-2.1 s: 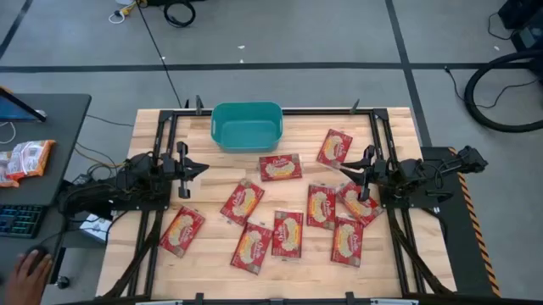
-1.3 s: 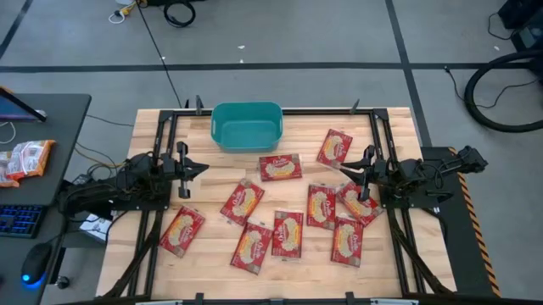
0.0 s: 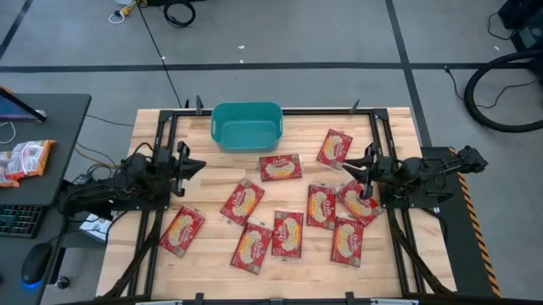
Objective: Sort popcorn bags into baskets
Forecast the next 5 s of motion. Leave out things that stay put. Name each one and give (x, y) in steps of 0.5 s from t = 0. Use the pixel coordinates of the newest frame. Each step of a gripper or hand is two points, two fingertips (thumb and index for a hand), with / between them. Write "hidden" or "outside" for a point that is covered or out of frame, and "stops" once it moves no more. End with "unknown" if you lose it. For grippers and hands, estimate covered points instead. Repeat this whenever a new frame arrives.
robot's left gripper: (206, 163)/(206, 163) (206, 168)/(206, 168) (205, 167)/(205, 167) (199, 155)/(199, 156) (197, 153)/(197, 155) (208, 154)/(208, 160) (215, 162)/(215, 168) (216, 164)/(216, 170) (216, 164)/(216, 170) (216, 164)/(216, 170) (215, 159)/(216, 165)
robot's right gripper: (343, 165)/(343, 160) (350, 157)/(350, 152) (329, 150)/(331, 146) (317, 166)/(319, 162) (313, 187)/(315, 183) (315, 172)/(319, 163) (314, 164)/(318, 155) (319, 163)/(321, 158) (325, 162)/(325, 162) (311, 161)/(311, 161) (302, 157)/(302, 157)

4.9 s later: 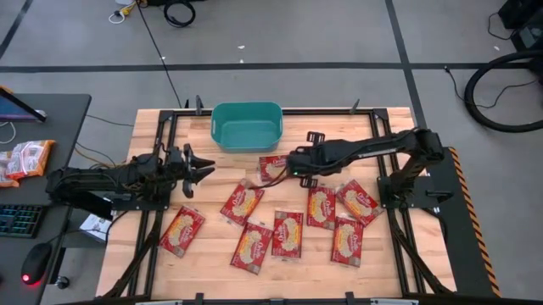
red popcorn bag: hidden (283, 166) (266, 156) (249, 145) (234, 135) (228, 126) (231, 123) (231, 126) (238, 124) (246, 127) (249, 129)
hand on the right: outside outside outside outside outside (256, 303)/(248, 297) (254, 297)/(243, 286) (258, 299)/(250, 286) (268, 302)/(264, 290) (280, 303)/(276, 294) (285, 303)/(281, 298)
robot's right gripper: (304, 157)/(304, 157) (286, 160)/(286, 160) (269, 152)/(269, 152) (251, 139)/(251, 139) (234, 117)/(234, 116) (227, 104)/(227, 103) (223, 103)/(223, 103) (227, 110)/(227, 110) (248, 121)/(248, 121) (260, 124)/(257, 119) (261, 132)/(259, 125)

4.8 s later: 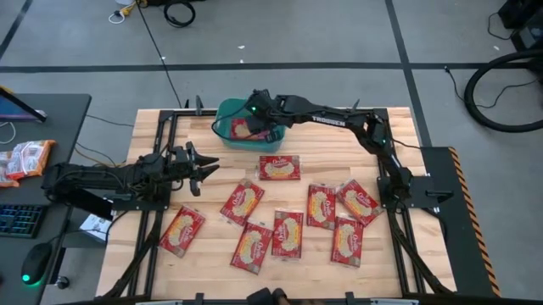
red popcorn bag: (280, 168) (280, 168) (280, 168) (280, 168) (280, 168) (280, 168) (280, 168) (280, 168) (278, 166) (270, 165) (257, 171)
robot's left gripper: (219, 159)/(220, 165) (220, 162)/(221, 168) (220, 164)/(221, 170) (220, 162)/(221, 167) (227, 159)/(228, 165) (229, 159)/(231, 165) (229, 158)/(231, 164) (229, 158)/(231, 164) (229, 158)/(231, 164) (232, 166)/(234, 174) (246, 165)/(250, 179)
robot's right gripper: (259, 121)/(257, 114) (266, 146)/(264, 139) (272, 162)/(271, 154) (284, 174)/(284, 167) (299, 184)/(299, 177) (300, 184)/(300, 177) (299, 183)/(299, 173) (300, 180)/(300, 172) (299, 176)/(299, 175) (288, 168)/(288, 167) (281, 163)/(281, 163)

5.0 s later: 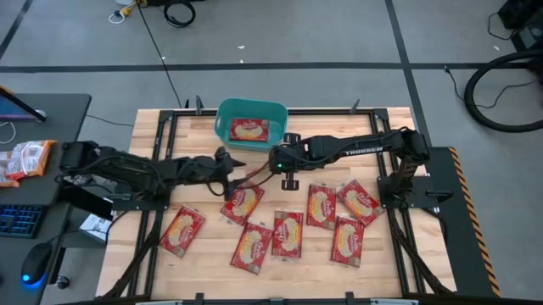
red popcorn bag: (257, 171) (258, 172) (259, 172) (260, 168) (264, 150) (259, 136) (257, 128) stops
robot's left gripper: (246, 165)/(250, 179) (258, 168)/(261, 178) (266, 169)/(267, 171) (265, 169)/(266, 171) (257, 147)/(257, 149) (252, 123)/(252, 125) (251, 119)/(252, 124) (251, 121)/(253, 132) (249, 168)/(250, 179) (222, 204)/(225, 214) (204, 212)/(211, 221)
robot's right gripper: (281, 163)/(281, 163) (280, 163)/(280, 163) (279, 165)/(279, 165) (280, 164)/(281, 159) (299, 164)/(302, 157) (298, 171)/(300, 164) (298, 177)/(301, 170) (299, 180)/(302, 173) (299, 178)/(301, 171) (296, 172)/(298, 165) (290, 165)/(292, 157)

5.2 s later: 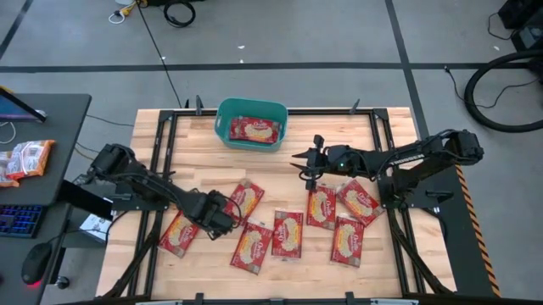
red popcorn bag: (182, 231) (181, 232) (181, 232) (180, 234) (182, 228) (186, 217) (206, 189) (221, 161) (237, 144) (239, 124) (252, 116)
robot's left gripper: (204, 212)/(210, 220) (202, 210)/(207, 219) (204, 211)/(210, 219) (200, 214)/(206, 221) (201, 218)/(201, 218) (200, 203)/(200, 203) (212, 171)/(212, 171) (222, 143)/(222, 143) (240, 124)/(240, 124) (244, 102)/(244, 102) (257, 97)/(257, 97)
robot's right gripper: (290, 164)/(291, 157) (290, 166)/(291, 158) (290, 166)/(291, 159) (290, 166)/(291, 159) (290, 166)/(291, 159) (290, 166)/(291, 159) (290, 169)/(291, 162) (289, 172)/(290, 165) (288, 175)/(289, 168) stops

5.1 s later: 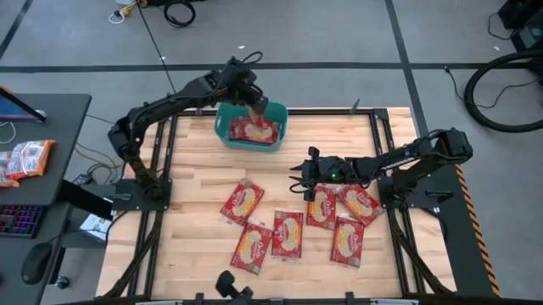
red popcorn bag: (255, 114) (256, 122) (241, 124) (237, 115) (238, 120) (242, 124) (245, 128) stops
hand on the left: outside outside outside outside (227, 302)/(223, 294) (239, 300)/(233, 295) (251, 298)/(243, 297) (257, 302)/(249, 300) outside outside outside
robot's left gripper: (261, 97)/(261, 97) (255, 106)/(255, 106) (247, 108)/(248, 108) (246, 96)/(246, 96) (247, 103)/(247, 103) (249, 111)/(249, 111) (258, 114)/(257, 114) (261, 126)/(259, 127) (264, 136)/(259, 145) (251, 172)/(251, 181) (257, 183)/(257, 193)

